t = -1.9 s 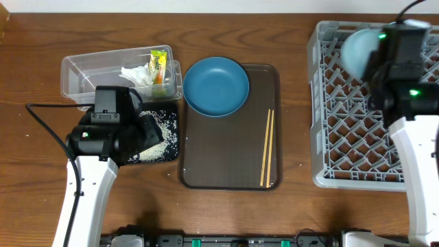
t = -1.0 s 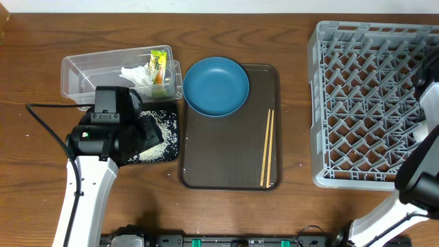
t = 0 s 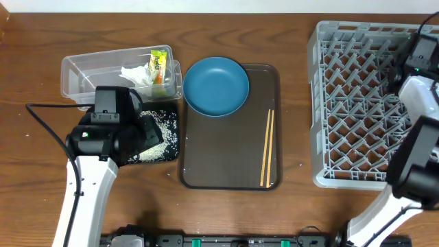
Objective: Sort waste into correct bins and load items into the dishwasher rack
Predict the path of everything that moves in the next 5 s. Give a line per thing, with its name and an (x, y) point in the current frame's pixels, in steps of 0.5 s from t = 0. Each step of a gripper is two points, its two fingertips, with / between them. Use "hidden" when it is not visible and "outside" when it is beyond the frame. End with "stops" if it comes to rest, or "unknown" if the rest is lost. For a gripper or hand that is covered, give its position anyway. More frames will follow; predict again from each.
dark blue plate: (216, 86) (216, 86) (216, 86) (238, 80) (310, 34) hidden hidden (424, 55) (413, 52) (396, 60) (379, 71)
robot's right gripper: (434, 79)/outside (328, 51)/(350, 52) (242, 85)/(259, 86) (264, 81)/(264, 81) (405, 22)/(405, 22) outside outside outside (431, 58)/(436, 57) (408, 76)/(422, 73) (366, 61)/(403, 57)

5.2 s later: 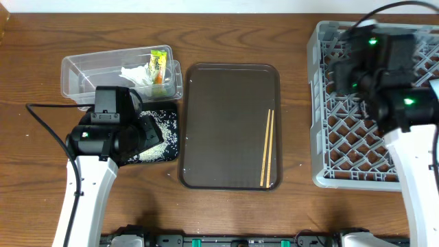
wooden chopstick: (265, 148) (265, 148) (265, 148) (265, 148) (265, 148) (264, 145) (279, 127) (328, 98) (328, 98) hidden hidden
robot's right gripper: (324, 68)/(357, 61) (266, 122)/(283, 118) (253, 146)/(265, 144) (257, 155)/(269, 154) (255, 159)/(267, 158) (263, 157)/(263, 157) (276, 123)/(276, 123) (334, 114)/(334, 114) (327, 118)/(342, 118) (283, 108)/(298, 105) (267, 147)/(281, 145)

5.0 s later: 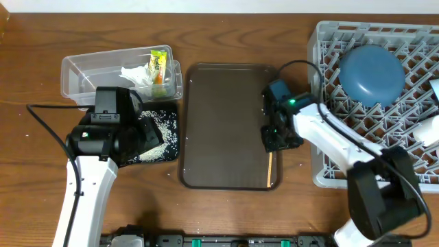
wooden chopstick: (271, 148) (270, 148) (274, 136) (340, 95) (340, 104) hidden hidden hidden hidden hidden hidden
robot's left gripper: (144, 138)/(160, 131) (144, 138)/(160, 131) (144, 139)/(161, 131) (144, 139)/(161, 131) (143, 140)/(162, 130) (152, 134)/(181, 131) (143, 153)/(173, 151) (118, 157)/(157, 160) stops
robot's right gripper: (267, 147)/(281, 145) (267, 152)/(272, 151) (271, 146)/(271, 146) (340, 104)/(340, 104) (335, 107)/(345, 108) (330, 104)/(365, 110) (334, 122)/(370, 128) (331, 161)/(369, 165) (328, 173)/(365, 178) (327, 155)/(368, 152) (319, 142)/(357, 138)

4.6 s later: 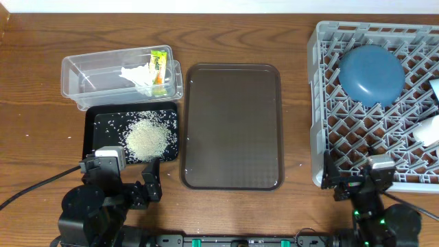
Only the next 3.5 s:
robot's left gripper: (118, 158)/(157, 160) (118, 158)/(157, 160) (118, 158)/(157, 160) (118, 158)/(157, 160) (118, 156)/(156, 157) (125, 140)/(160, 143) stops
robot's right gripper: (325, 152)/(366, 147) (320, 141)/(358, 138) stops

